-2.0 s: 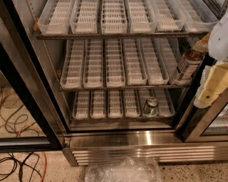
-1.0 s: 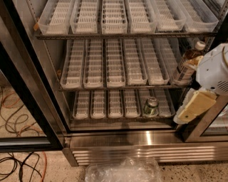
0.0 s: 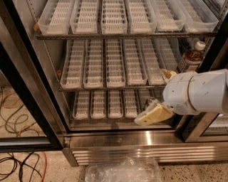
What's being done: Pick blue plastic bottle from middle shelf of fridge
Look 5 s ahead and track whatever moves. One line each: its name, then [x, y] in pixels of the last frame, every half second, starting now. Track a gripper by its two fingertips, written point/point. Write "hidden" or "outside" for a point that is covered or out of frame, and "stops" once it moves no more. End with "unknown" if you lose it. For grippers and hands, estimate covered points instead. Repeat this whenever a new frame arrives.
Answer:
robot gripper: [136, 122]/[161, 70] [134, 117]/[160, 67] [124, 119]/[157, 73] [112, 120]/[152, 82] [102, 118]/[147, 92] [112, 107]/[159, 91] [115, 103]/[162, 91] [115, 104]/[162, 95] [113, 108]/[162, 102] [113, 107]/[162, 104] [119, 104]/[170, 105]

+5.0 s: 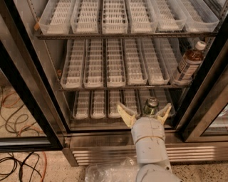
robot gripper: [119, 104]/[170, 105] [122, 102]/[173, 103] [131, 95]/[185, 99] [139, 93]/[192, 100] [142, 91]/[195, 100] [144, 87]/[194, 100] [147, 84]/[196, 100] [151, 83]/[191, 95] [162, 81]/[182, 89] [163, 83]/[180, 88] [160, 82]/[182, 88]

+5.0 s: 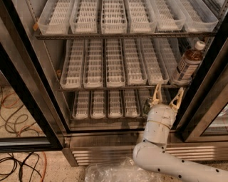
plastic tea bottle with blue label: [188, 64] [188, 64] [188, 64] [188, 64] [188, 64] [189, 64] [189, 64] [190, 62] [190, 59] [190, 59] [188, 62]
robot gripper: [160, 82]/[182, 88] [161, 80]/[183, 85] [168, 73]/[187, 80] [172, 69]/[192, 78] [175, 67]/[195, 76] [176, 65]/[196, 74] [178, 63]/[197, 71] [179, 59]/[198, 69] [179, 57]/[199, 68] [178, 56]/[199, 68] [172, 59]/[198, 70]

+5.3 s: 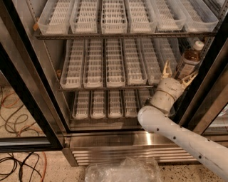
plastic tea bottle with blue label: [187, 63] [187, 63] [186, 61] [186, 60] [186, 61] [186, 61] [186, 63] [186, 64] [186, 62] [186, 57] [186, 55]
robot gripper: [168, 61]/[198, 72] [170, 61]/[197, 71] [175, 60]/[195, 67] [175, 59]/[195, 66] [175, 59]/[195, 66] [175, 60]/[195, 67] [175, 61]/[195, 68] [175, 61]/[195, 68] [175, 58]/[195, 66] [175, 54]/[196, 62] [175, 52]/[197, 59]

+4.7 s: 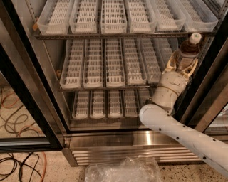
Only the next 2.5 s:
plastic tea bottle with blue label: [187, 55] [186, 55] [187, 54] [189, 60] [185, 71] [177, 86]
robot gripper: [175, 52]/[197, 59] [174, 53]/[197, 59] [175, 52]/[198, 58] [175, 60]/[200, 63] [170, 71]/[196, 74] [162, 87]/[189, 87]

